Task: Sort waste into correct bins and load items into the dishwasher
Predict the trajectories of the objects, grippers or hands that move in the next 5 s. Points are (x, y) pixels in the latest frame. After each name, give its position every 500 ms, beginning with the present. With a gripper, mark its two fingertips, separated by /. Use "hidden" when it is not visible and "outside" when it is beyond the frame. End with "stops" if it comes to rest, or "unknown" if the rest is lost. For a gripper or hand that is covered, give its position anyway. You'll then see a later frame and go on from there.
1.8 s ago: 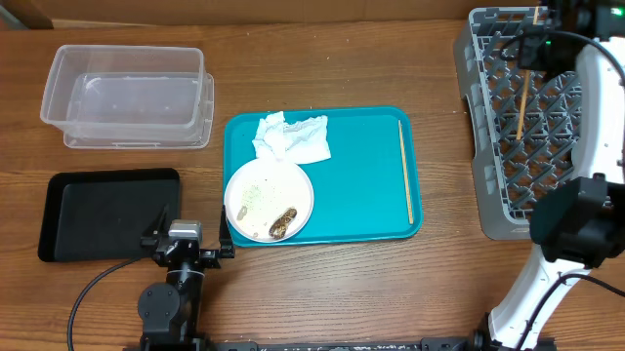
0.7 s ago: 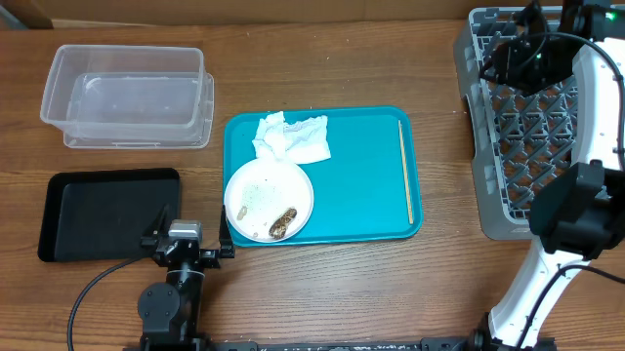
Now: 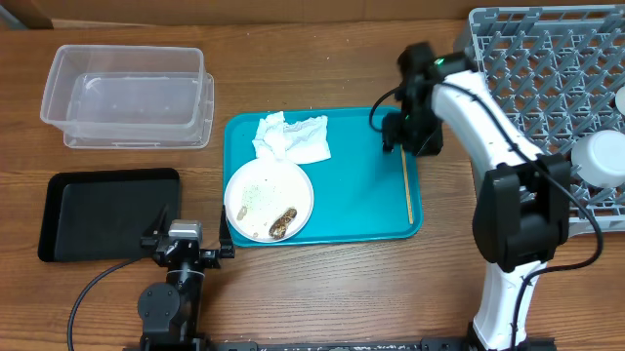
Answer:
wooden chopstick: (405, 173) (405, 173) (405, 173) (405, 173) (392, 176) (448, 91) (536, 51) (507, 65) hidden hidden hidden
robot's right gripper: (386, 154)/(413, 155) (380, 174)/(404, 175) (383, 170)/(403, 170) (376, 162)/(408, 162) (389, 172)/(390, 172) (448, 82)/(449, 82) (537, 34)/(537, 34) (502, 71)/(507, 70) (486, 93)/(503, 95) (415, 91)/(452, 98) (374, 108)/(420, 107)

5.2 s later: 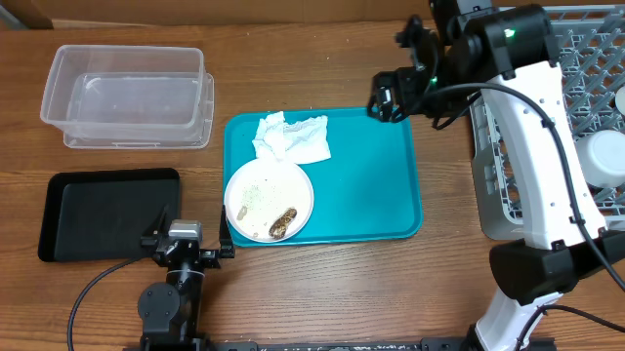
robot's left gripper: (169, 206)/(223, 208) (169, 206)/(223, 208) (168, 206)/(222, 208) (209, 193)/(260, 221) (235, 159)/(274, 178) (258, 120)/(307, 133) (265, 138)/(295, 145) (271, 147)/(286, 146) (276, 137)/(276, 137) (212, 77)/(212, 77) (114, 81)/(135, 54)
robot's right gripper: (370, 114)/(418, 111) (513, 86)/(563, 113) (534, 87)/(583, 117) stops

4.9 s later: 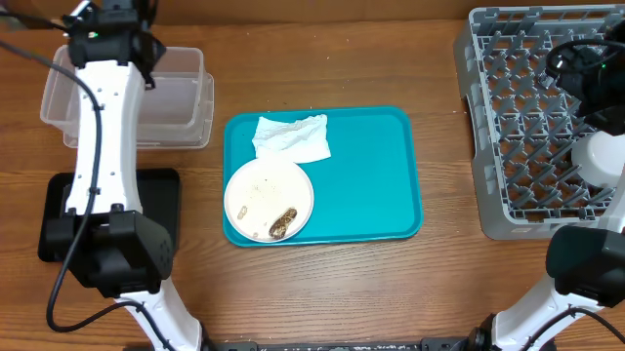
robot's left gripper: (127, 72)/(135, 62) (146, 90)/(184, 58) (264, 111)/(301, 117) (265, 142)/(292, 149) (272, 140)/(273, 140) (265, 126)/(296, 131) (300, 107)/(329, 120) (308, 107)/(329, 122) (309, 118)/(325, 129) (313, 121)/(313, 121) (311, 105)/(311, 105)

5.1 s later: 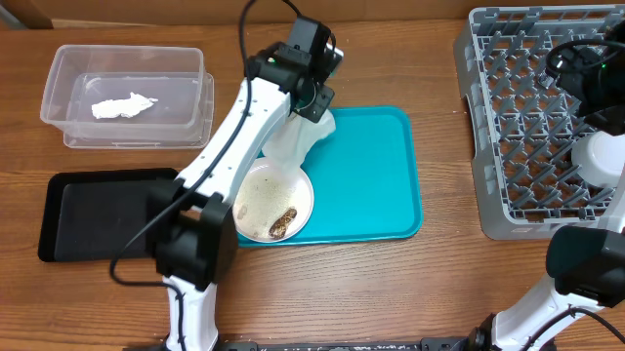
white paper napkin: (297, 137) (296, 138) (339, 168) (356, 179) stops
robot's left gripper: (310, 99)/(310, 99) (312, 96)/(312, 96) (358, 132)/(360, 133) (368, 143)/(373, 146) (344, 165)/(356, 171) (337, 171)/(345, 175) (340, 173)/(345, 175) (344, 177)/(344, 177) (350, 165)/(350, 165) (353, 195)/(365, 200) (362, 211)/(381, 222)

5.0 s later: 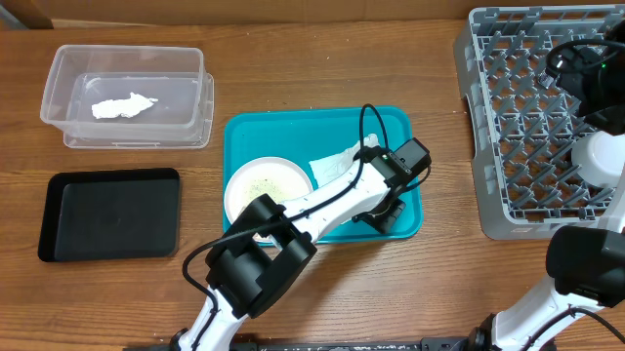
white paper napkin: (356, 179) (356, 179) (356, 179) (356, 179) (356, 178) (355, 176) (355, 176) (355, 176) (320, 145) (265, 94) (210, 42)
robot's left gripper: (362, 211)/(381, 222) (366, 197)/(379, 206) (369, 201)/(379, 208) (368, 204)/(378, 211) (378, 206)/(378, 206) (368, 198)/(384, 211) (372, 198)/(385, 208) (374, 205)/(374, 205) (387, 183)/(387, 183) (348, 118)/(348, 118) (181, 36)/(181, 36)

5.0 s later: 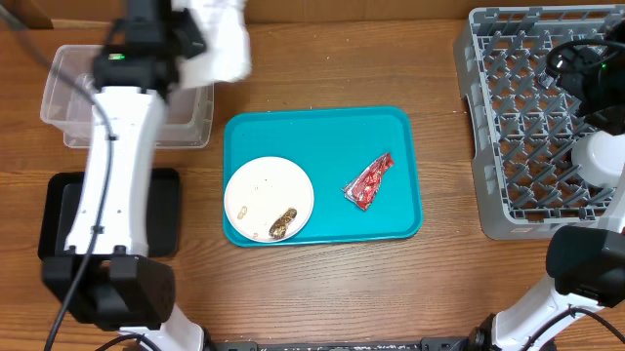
white paper napkin: (210, 42) (165, 83) (139, 108) stops
red foil wrapper: (368, 181) (368, 181) (368, 181) (368, 181) (368, 181) (368, 181) (362, 169) (336, 124) (282, 85) (147, 80) (149, 108)
robot's left gripper: (181, 36)/(181, 36) (109, 59)/(109, 59) (133, 67)/(145, 54) (262, 100)/(279, 94) (370, 165)/(396, 178) (362, 182)/(382, 193) (365, 179)/(381, 188) (363, 184)/(363, 184) (269, 61)/(269, 61) (129, 79)/(148, 49) (169, 80)/(197, 56)

